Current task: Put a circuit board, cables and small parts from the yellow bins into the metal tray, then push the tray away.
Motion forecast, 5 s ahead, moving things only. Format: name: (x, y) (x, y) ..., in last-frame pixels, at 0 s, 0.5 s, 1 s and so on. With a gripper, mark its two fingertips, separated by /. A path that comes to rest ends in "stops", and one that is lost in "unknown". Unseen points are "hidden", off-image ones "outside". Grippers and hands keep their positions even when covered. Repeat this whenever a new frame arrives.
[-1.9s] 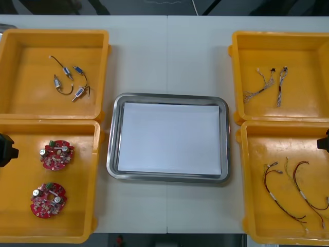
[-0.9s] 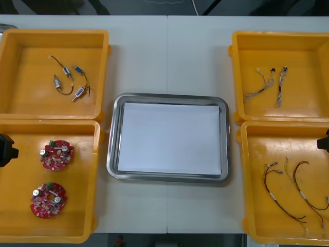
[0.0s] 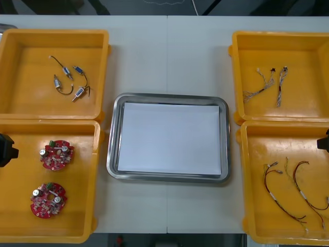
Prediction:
round red circuit board: (48, 200) (48, 200) (48, 200) (48, 200) (48, 200) (48, 200) (48, 200) (48, 200) (48, 200) (49, 201) (40, 201)
robot's left gripper: (14, 155)/outside (14, 155)/outside (14, 155)/outside (15, 156)/outside (19, 165)/outside (22, 180)/(5, 172) (36, 186)/(21, 177) (45, 191)/(31, 183) (47, 195)/(33, 188) (43, 194)/(38, 192) (34, 195)/(29, 193)
robot's right gripper: (318, 145)/outside (318, 145)/outside (318, 145)/outside (318, 145)/outside (321, 164)/outside (320, 177)/outside (306, 191)/(325, 188) (307, 195)/(324, 190) (296, 200)/(312, 195) (297, 201)/(312, 196) (302, 198)/(303, 197)

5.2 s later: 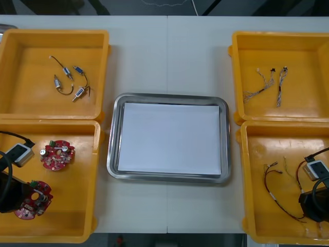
round red circuit board: (33, 200) (40, 179) (82, 162) (118, 157) (135, 156) (137, 155) stops
red, black and yellow cable: (306, 192) (328, 182) (328, 160) (326, 143) (315, 141) (310, 142) (311, 142) (307, 140) (276, 136) (230, 137) (204, 140)
robot's left gripper: (25, 193)/(20, 190) (34, 169)/(30, 166) (76, 152)/(71, 148) (115, 149)/(111, 145) (132, 147)/(128, 143) (133, 145)/(129, 142) (138, 150)/(127, 140) (126, 144)/(113, 134) (97, 112)/(81, 105) (62, 93)/(44, 91) (53, 80)/(35, 81)
robot's right gripper: (303, 197)/(304, 197) outside outside outside (316, 147)/(317, 146) (312, 148)/(312, 148) (313, 147)/(313, 147) (313, 147)/(313, 146) (277, 138)/(277, 137) (224, 133)/(224, 133) (206, 145)/(206, 145)

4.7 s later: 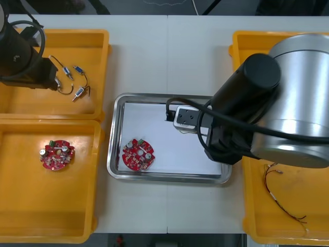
red, black and yellow cable: (211, 137) (198, 143) (194, 145) (194, 148) stops
small silver motor with curved wire: (61, 85) (61, 85) (61, 85) (61, 85) (61, 85) (59, 87) (57, 84) (77, 90) (111, 104) (127, 112) (131, 113)
robot's left gripper: (55, 89)/(36, 87) (52, 76)/(35, 79) (58, 76)/(42, 80) (63, 82)/(48, 86) (66, 86)/(51, 89) (61, 89)/(56, 90) (54, 83)/(49, 84) (76, 84)/(70, 84) (114, 104)/(109, 104) (137, 115)/(133, 114) (141, 115)/(136, 113)
robot's right gripper: (213, 138)/(213, 137) (201, 146)/(201, 145) (195, 151)/(195, 150) (193, 161)/(193, 154) (190, 163)/(191, 147) (207, 144)/(210, 125) (213, 110)/(220, 91) (257, 77)/(272, 62) (285, 75)/(304, 65) (296, 83)/(314, 79) (288, 74)/(305, 74)

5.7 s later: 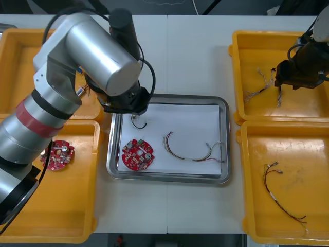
small silver motor with straight wire: hidden hidden hidden (63, 68) (63, 68) (63, 68) (63, 69) (63, 69) (62, 69) (60, 69) (54, 66)
grey twisted cable bundle: (281, 86) (281, 86) (281, 86) (281, 84) (280, 75) (278, 67) hidden hidden hidden hidden hidden
robot's left gripper: (140, 111)/(123, 108) (113, 80)/(95, 82) (79, 70)/(61, 75) (71, 60)/(55, 67) (68, 65)/(54, 72) (73, 66)/(59, 72) (74, 67)/(60, 73) (71, 68)/(57, 73) (71, 73)/(58, 79) (68, 75)/(63, 77) (62, 72)/(57, 74)
robot's right gripper: (276, 86)/(292, 89) (273, 94)/(288, 98) (269, 91)/(284, 95) (276, 93)/(276, 93) (285, 81)/(285, 81) (290, 67)/(290, 67) (257, 80)/(257, 80) (221, 120)/(221, 120) (196, 125)/(196, 125) (193, 125)/(194, 125) (196, 126)/(196, 125)

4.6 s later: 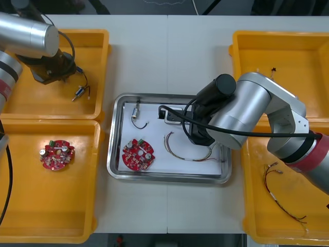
small silver motor with straight wire: (59, 69) (52, 65) (54, 70) (66, 67) (76, 67) hidden hidden (153, 116) stops
robot's left gripper: (67, 77)/(62, 79) (60, 72)/(55, 73) (59, 80)/(53, 80) (70, 74)/(64, 74) (89, 76)/(83, 76) (134, 107)/(128, 107) (154, 117)/(148, 117) (156, 120)/(151, 119) (162, 121)/(146, 118) (148, 105)/(131, 106) (93, 87)/(75, 87)
robot's right gripper: (194, 126)/(194, 125) (196, 127)/(196, 124) (192, 133)/(194, 117) (211, 129)/(215, 111) (234, 89)/(245, 72) (284, 98)/(302, 88) (316, 126)/outside (319, 151)/outside (317, 152)/outside (313, 150)/outside (271, 148)/(288, 142)

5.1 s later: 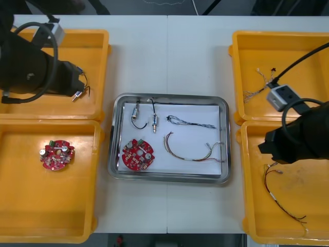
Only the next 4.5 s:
round red circuit board: (138, 155) (138, 155) (138, 155) (138, 155) (138, 155) (139, 146) (140, 137) (141, 125) (141, 112) (141, 103)
red, black and yellow cable: (194, 149) (194, 149) (194, 149) (194, 149) (194, 149) (194, 142) (194, 134) (195, 123) (195, 111) (193, 101)
small silver motor with curved wire: (137, 115) (137, 115) (137, 115) (137, 115) (137, 115) (139, 108) (141, 100) (142, 89) (142, 78) (140, 71)
small silver motor with straight wire: (154, 117) (154, 117) (154, 117) (154, 117) (154, 117) (155, 109) (157, 101) (158, 91) (158, 79) (156, 71)
grey twisted cable bundle: (190, 122) (190, 122) (190, 122) (190, 122) (190, 122) (191, 116) (192, 109) (193, 99) (193, 87) (190, 77)
metal tray lined with white paper: (169, 138) (169, 138) (169, 138) (169, 138) (169, 138) (170, 130) (171, 122) (172, 111) (172, 98) (170, 88)
robot's left gripper: (81, 89)/(62, 88) (42, 114)/(22, 114) (21, 134)/(1, 135) (16, 143)/outside stops
robot's right gripper: (261, 149)/(277, 141) (209, 164)/(221, 149) (177, 176)/(182, 157) (173, 187)/(176, 169) (172, 191)/(174, 173) (171, 182)/(172, 177) (170, 169)/(171, 165) (172, 147)/(173, 143) (173, 134)/(174, 130) (173, 123)/(173, 120)

